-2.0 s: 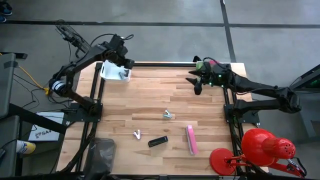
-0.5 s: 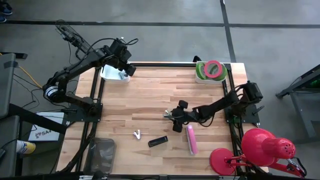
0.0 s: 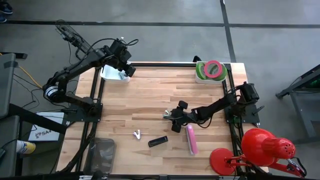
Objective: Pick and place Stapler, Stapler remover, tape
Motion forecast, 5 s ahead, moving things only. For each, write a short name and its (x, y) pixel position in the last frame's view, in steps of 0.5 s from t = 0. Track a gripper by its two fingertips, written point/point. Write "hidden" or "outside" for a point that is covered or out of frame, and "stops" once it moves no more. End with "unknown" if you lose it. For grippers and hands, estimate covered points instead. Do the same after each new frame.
teal staple remover: (167, 114) (167, 114) (167, 114) (164, 112) (161, 109) (157, 90) (157, 71) (155, 58) (154, 54) (154, 53) (155, 51)
robot's left gripper: (131, 68)/(134, 70) (131, 68)/(134, 70) (131, 68)/(134, 70) (130, 68)/(134, 70) (131, 68)/(134, 70) (132, 65)/(135, 68) (140, 60)/(143, 61) (144, 55)/(146, 54) (149, 55)/(151, 52) (150, 52)/(152, 50) (151, 52)/(152, 49)
robot's right gripper: (168, 118)/(170, 112) (168, 118)/(170, 112) (167, 119)/(169, 113) (167, 117)/(168, 115) (163, 113)/(164, 110) (161, 92)/(162, 89) (159, 72)/(159, 70) (156, 61)/(156, 58) (157, 56)/(157, 53) (158, 54)/(158, 51) (157, 52)/(157, 50)

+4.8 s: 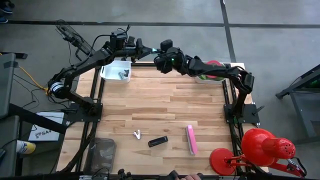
teal staple remover: (155, 51) (154, 50) (153, 51) (152, 53) (151, 54) (152, 54) (153, 58) (161, 59) (161, 61) (161, 63) (158, 64)
robot's left gripper: (151, 52)/(152, 50) (151, 52)/(152, 49) (151, 52)/(153, 49) (151, 53)/(153, 50) (152, 52)/(152, 51) (151, 48)/(151, 48) (148, 45)/(148, 45) (149, 46)/(150, 51) (155, 53)/(156, 60) (157, 58)/(158, 65) (157, 59)/(157, 66)
robot's right gripper: (158, 53)/(158, 50) (157, 51)/(157, 49) (155, 53)/(155, 50) (154, 53)/(154, 51) (154, 54)/(154, 51) (156, 54)/(155, 52) (157, 60)/(156, 57) (162, 61)/(162, 59) (163, 64)/(164, 61) (162, 66)/(163, 63) (160, 67)/(161, 64)

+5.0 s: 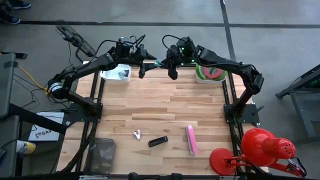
teal staple remover: (158, 64) (157, 64) (157, 64) (157, 64) (156, 64) (156, 62) (145, 61) (131, 62) (118, 63) (115, 70) (114, 73)
robot's left gripper: (157, 59)/(157, 66) (157, 59)/(157, 67) (157, 60)/(157, 67) (157, 62)/(157, 65) (156, 63)/(157, 66) (155, 60)/(156, 63) (145, 57)/(147, 59) (127, 59)/(129, 61) (114, 62)/(116, 63) (114, 70)/(116, 71) (113, 72)/(115, 72)
robot's right gripper: (160, 67)/(161, 64) (159, 66)/(159, 63) (158, 66)/(159, 63) (158, 66)/(159, 64) (158, 66)/(159, 64) (161, 67)/(162, 61) (170, 64)/(172, 58) stops

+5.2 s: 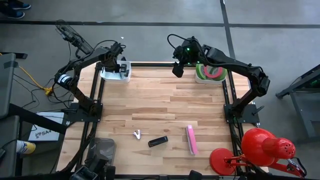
robot's left gripper: (113, 71)/(115, 72) (112, 71)/(117, 72) (111, 71)/(118, 71) (111, 68)/(119, 68) (113, 69)/(121, 69) (116, 76)/(125, 76) (118, 89)/(127, 89) (119, 104)/(128, 103) (122, 117)/(132, 116) (127, 129)/(135, 126) (132, 136)/(140, 134)
robot's right gripper: (170, 64)/(173, 58) (170, 64)/(173, 58) (170, 64)/(173, 58) (170, 65)/(173, 59) (171, 66)/(173, 60) (172, 68)/(174, 62) (174, 67)/(176, 61) (176, 65)/(178, 59) (177, 64)/(179, 58) (180, 64)/(182, 58) (182, 65)/(184, 59)

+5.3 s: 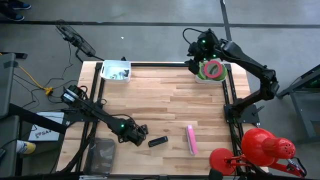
pale lavender staple remover: hidden hidden (137, 134) (137, 135) (135, 134) (130, 122) hidden (117, 69) (116, 65) (117, 68) (117, 70)
robot's left gripper: (135, 137)/(143, 134) (135, 135)/(143, 132) (134, 134)/(142, 130) (134, 134)/(140, 131) (136, 132)/(138, 131) (138, 119)/(140, 118) (125, 90)/(128, 89) (116, 70)/(118, 70) (112, 63)/(114, 63) (114, 66)/(116, 67) (114, 71)/(116, 71)

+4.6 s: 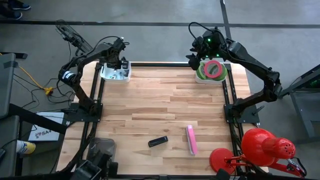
robot's left gripper: (115, 68)/(117, 68) (113, 71)/(115, 71) (112, 70)/(117, 70) (111, 70)/(117, 70) (113, 68)/(121, 68) (122, 63)/(130, 64) (132, 70)/(140, 73) (142, 84)/(147, 90) (147, 96)/(152, 104) (148, 101)/(152, 112) (150, 99)/(153, 110)
robot's right gripper: (186, 56)/(190, 51) (186, 57)/(190, 51) (186, 57)/(190, 51) (187, 58)/(191, 53) (187, 59)/(190, 53) (187, 59)/(190, 53) (187, 61)/(190, 55) (188, 64)/(190, 57) (190, 69)/(191, 62) (193, 74)/(195, 68) (197, 98)/(201, 94)

